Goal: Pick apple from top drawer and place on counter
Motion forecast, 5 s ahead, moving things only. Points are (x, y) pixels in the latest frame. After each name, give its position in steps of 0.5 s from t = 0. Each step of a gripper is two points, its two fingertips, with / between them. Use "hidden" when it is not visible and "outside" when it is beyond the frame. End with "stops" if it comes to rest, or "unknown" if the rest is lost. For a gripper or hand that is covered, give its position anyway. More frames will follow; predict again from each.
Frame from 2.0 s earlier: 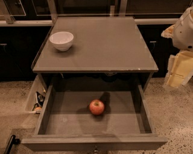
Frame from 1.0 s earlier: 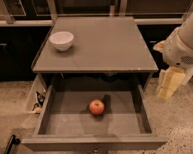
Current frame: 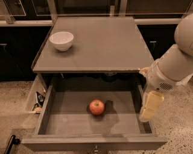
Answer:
robot gripper: (140, 72)/(142, 121) (126, 83)/(124, 129) (114, 87)/(110, 131) (114, 86)/(109, 130) (111, 86)/(107, 129) (109, 86)/(104, 126) (107, 85)/(103, 122) (104, 86)/(100, 122) (100, 88)/(98, 122) (98, 89)/(96, 121) (96, 92)/(94, 118)

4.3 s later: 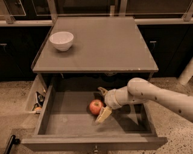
red apple: (97, 107) (97, 106) (97, 105) (99, 103) (105, 100) (110, 93) (116, 82) (120, 71) (118, 57) (113, 44) (111, 38)
robot gripper: (98, 88)/(96, 122) (97, 91)/(95, 119) (96, 94)/(93, 115) (96, 95)/(94, 112) (102, 91)/(100, 109) (107, 84)/(106, 103) (112, 73)/(111, 92) (116, 61)/(115, 82) (114, 47)/(113, 68) (109, 33)/(109, 54) (108, 29)/(106, 48)

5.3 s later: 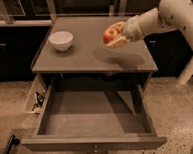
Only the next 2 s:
red apple: (111, 36) (109, 43) (107, 50) (106, 51) (105, 53)
robot gripper: (109, 27)/(106, 46) (107, 35)/(104, 52) (105, 42)/(102, 58) (104, 43)/(102, 60) (103, 45)/(102, 62)

